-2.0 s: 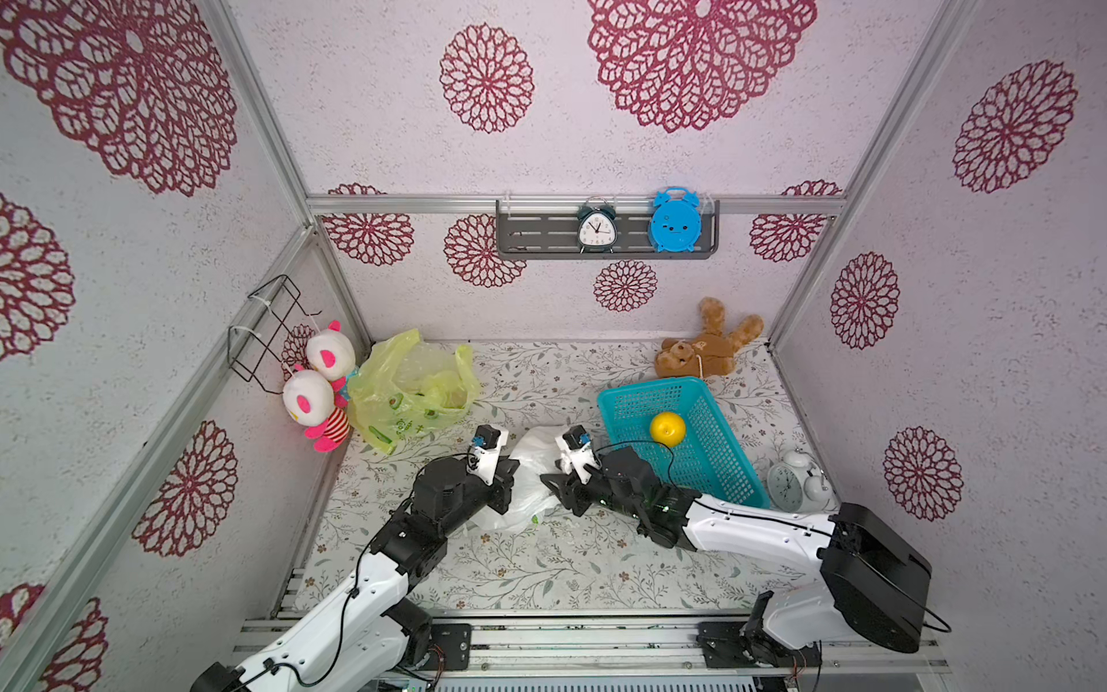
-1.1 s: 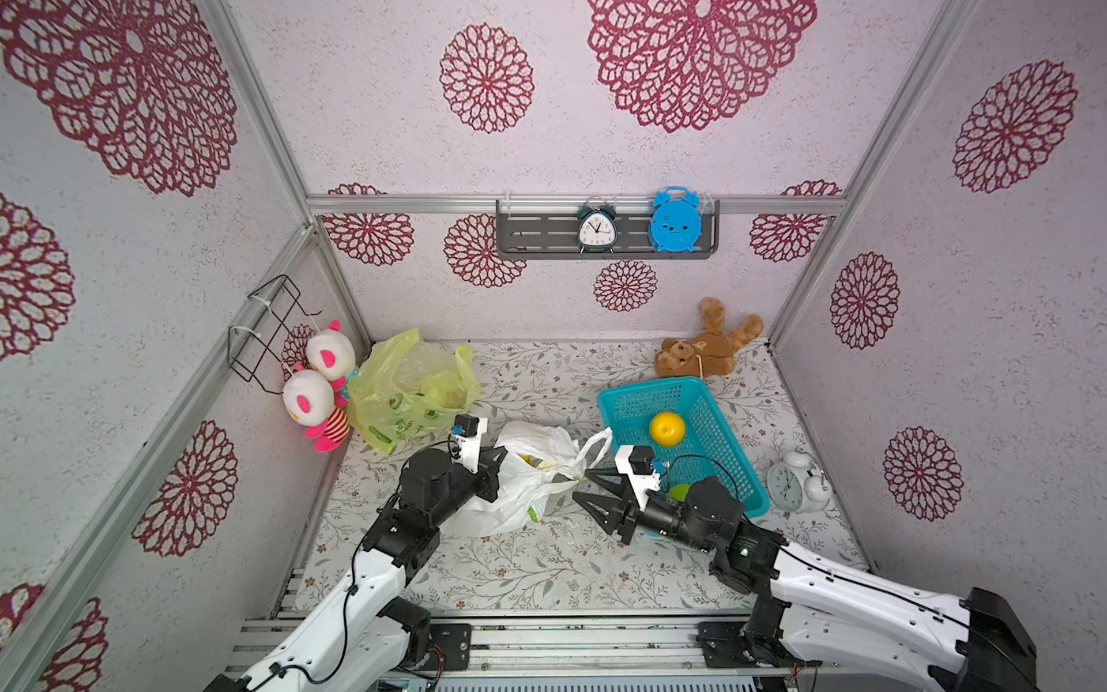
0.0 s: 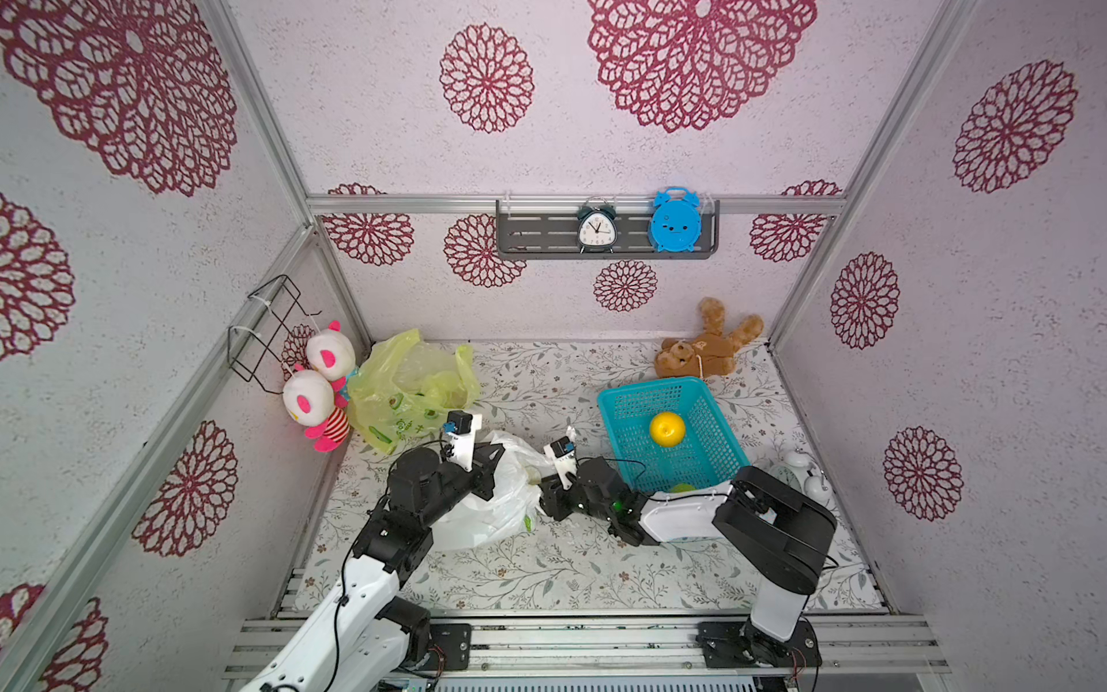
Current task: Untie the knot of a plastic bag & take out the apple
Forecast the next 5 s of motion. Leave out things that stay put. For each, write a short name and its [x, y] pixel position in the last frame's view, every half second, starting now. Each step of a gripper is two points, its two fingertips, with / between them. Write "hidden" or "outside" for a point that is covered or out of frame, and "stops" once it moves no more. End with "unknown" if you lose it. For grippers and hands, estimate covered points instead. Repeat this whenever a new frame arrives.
white plastic bag: [495, 490] [540, 446] [542, 473] [524, 468] [524, 466] [524, 464] [521, 475] [521, 464] [522, 455] [514, 453] [501, 453]
green apple: hidden hidden hidden hidden hidden [519, 462] hidden [509, 448] [507, 447] [500, 448] [490, 452]
yellow fruit: hidden hidden [566, 455] hidden [533, 452] hidden hidden hidden hidden hidden hidden
robot's left gripper: [504, 443]/[505, 443] [539, 398]/[540, 399] [542, 442]/[542, 442] [512, 440]/[513, 440] [490, 423]/[530, 436] [475, 473]/[516, 479] [465, 478]/[502, 475] [491, 447]/[492, 447] [487, 443]/[488, 443] [486, 429]/[487, 429] [489, 437]/[490, 437]
robot's right gripper: [529, 489]/[542, 481] [566, 469]/[583, 454] [554, 467]/[570, 456] [555, 488]/[570, 481] [542, 485]/[551, 479] [527, 485]/[541, 472] [517, 489]/[529, 473] [504, 516]/[509, 497] [535, 483]/[541, 467] [542, 474]/[547, 461] [499, 452]/[511, 441]

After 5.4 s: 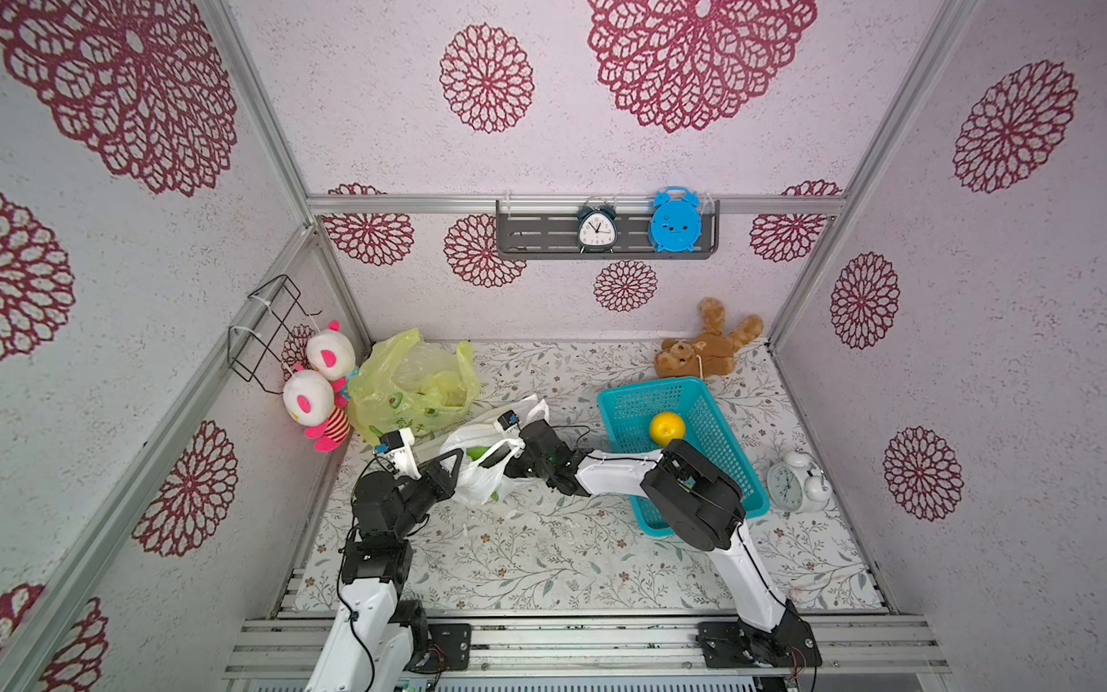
white plastic bag: [490, 453] [508, 470] [525, 469] [525, 461] [524, 459] [535, 463] stops
green apple: [481, 455] hidden [528, 453] hidden hidden hidden [548, 448] [549, 457] [552, 462] [569, 456] [611, 439]
robot's left gripper: [459, 451]/[459, 451] [438, 474]/[439, 473] [479, 462]/[480, 462] [489, 468]/[491, 468] [489, 469]/[490, 469] [496, 467]/[497, 467] [481, 456]/[482, 455] [481, 453]/[483, 452] [481, 461]/[483, 461] [479, 458]/[481, 458] [481, 442]/[483, 442]
robot's right gripper: [486, 466]/[511, 451] [534, 482]/[563, 467] [521, 472]/[547, 453] [505, 437]/[534, 423] [505, 438]/[529, 429] [521, 450]/[544, 439] [531, 442]/[552, 431] [535, 460]/[560, 446] [542, 477]/[565, 462] [545, 472]/[564, 455] [634, 429]/[660, 420]

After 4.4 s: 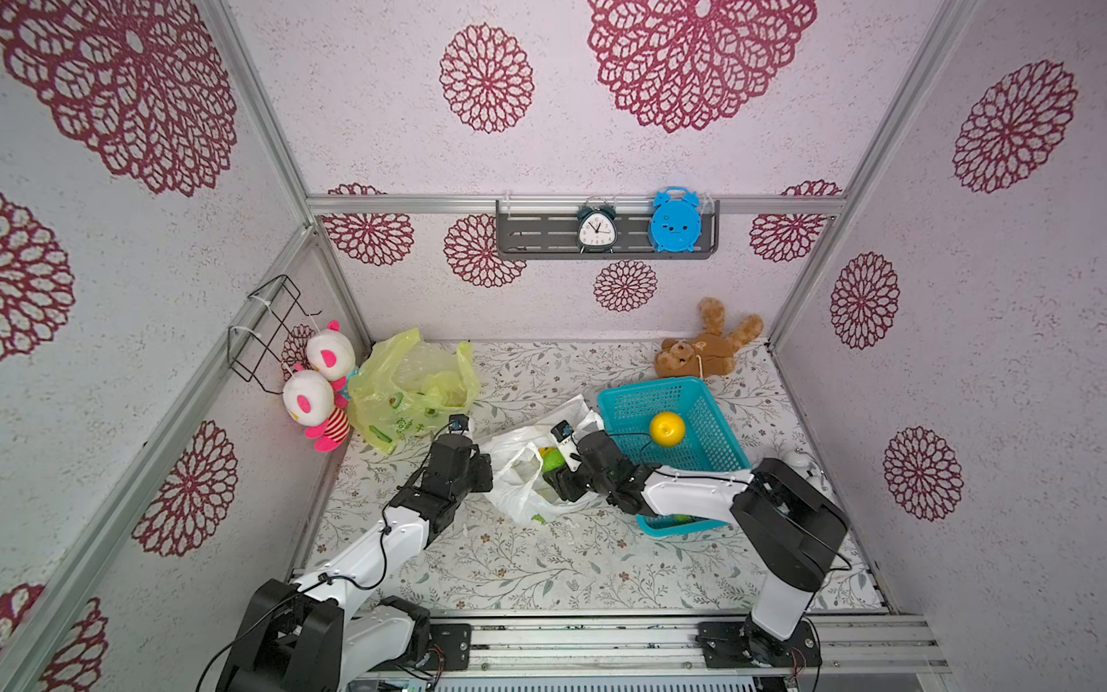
green apple: [553, 462] [611, 439] hidden hidden hidden hidden hidden hidden [680, 455] stops
yellow fruit: [547, 455] [547, 453] [547, 448] [548, 443] [548, 438] [552, 438] hidden hidden hidden hidden [543, 433]
robot's left gripper: [480, 459]/[482, 459] [480, 444]/[481, 444] [483, 443]/[484, 443] [487, 435]/[488, 435] [492, 422]/[493, 421] [490, 420]/[498, 419] [472, 384]/[506, 386] [509, 391]/[541, 410] [509, 406]/[538, 424] [508, 416]/[536, 430] [516, 392]/[543, 412]
robot's right gripper: [545, 477]/[564, 462] [594, 452]/[615, 435] [668, 443]/[708, 446] [575, 460]/[597, 443] [546, 445]/[561, 436] [548, 459]/[564, 449] [566, 422]/[598, 400] [548, 449]/[574, 420] [546, 438]/[560, 423] [551, 437]/[554, 434] [547, 411]/[549, 410]

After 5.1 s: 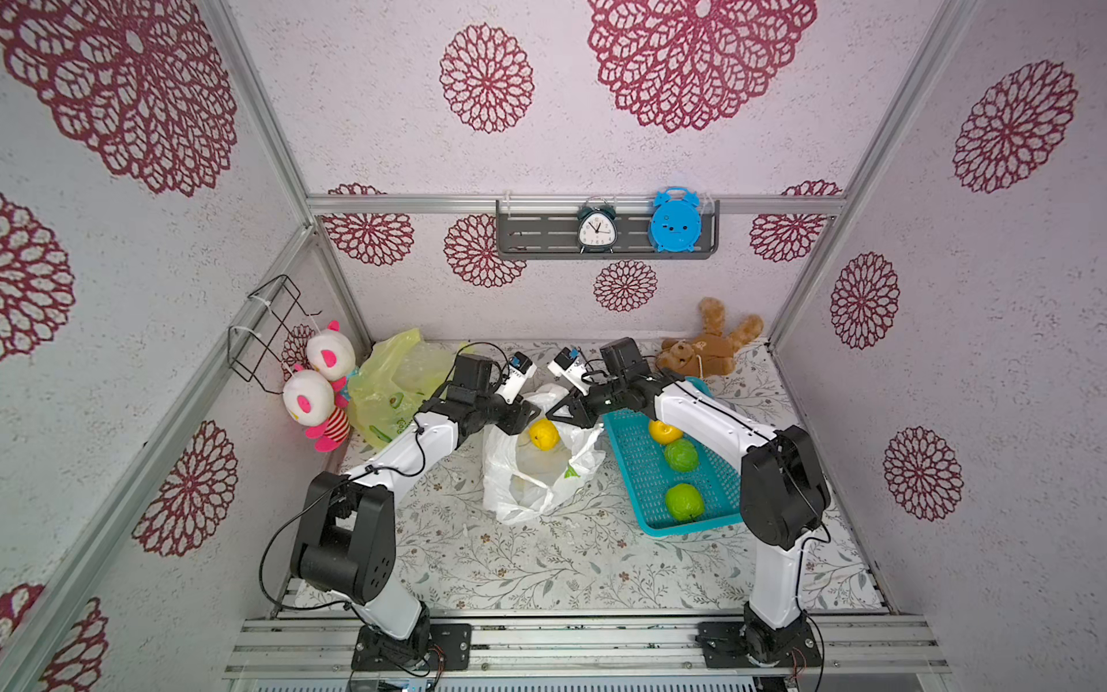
white plastic bag: [540, 458] [538, 457] [538, 458] [534, 455] [536, 438] [536, 432] [536, 429] [533, 419] [540, 414] stops
yellow fruit: [543, 434] [540, 431] [538, 426] [534, 420] [531, 410] [536, 408] [543, 410] [571, 415] [641, 453] [711, 491] [715, 495]
robot's left gripper: [522, 400]/[539, 411] [526, 406]/[527, 407] [528, 409]/[529, 410] [526, 405]/[528, 405] [516, 404]/[519, 404] [520, 406]/[523, 406] [520, 408]/[523, 408] [506, 389]/[509, 388] [517, 357]/[536, 357] [465, 366]/[512, 367] [377, 485]/[427, 475]
robot's right gripper: [548, 415]/[550, 412] [546, 430]/[558, 409] [532, 444]/[542, 436] [524, 433]/[546, 421] [524, 416]/[550, 407] [523, 408]/[553, 401] [535, 413]/[554, 409] [560, 422]/[579, 414] [675, 433]/[701, 435] [681, 448]/[725, 454] [710, 462]/[759, 465]

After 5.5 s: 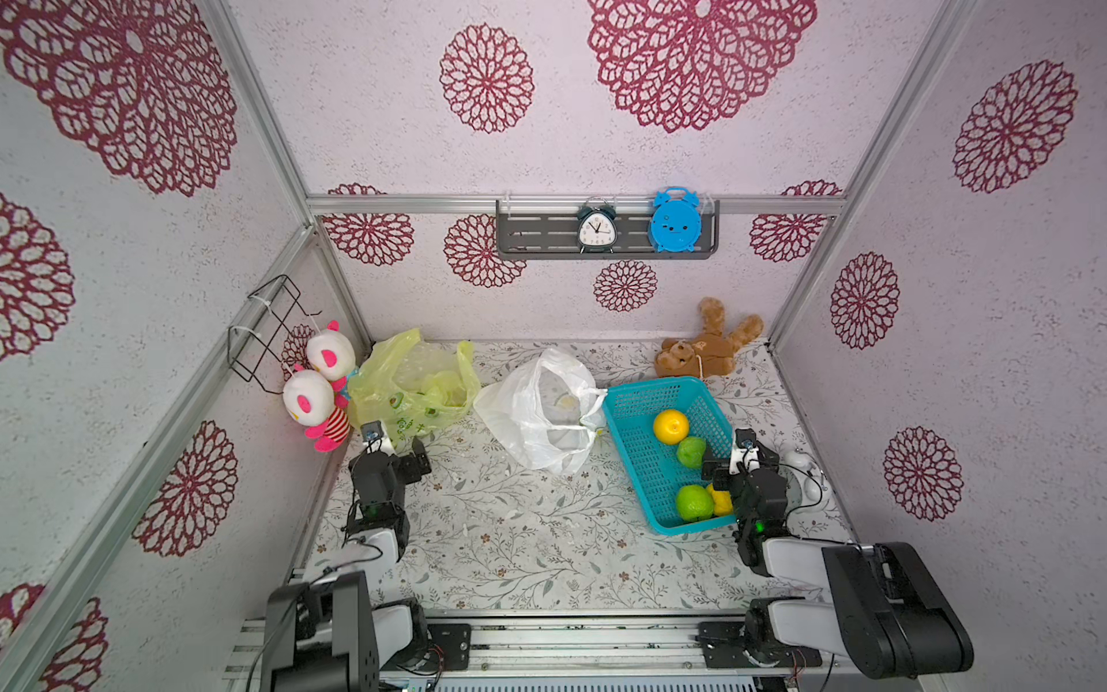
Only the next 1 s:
robot's left gripper: [371, 452]/[416, 440] [385, 427]/[427, 420] [383, 426]/[425, 418]

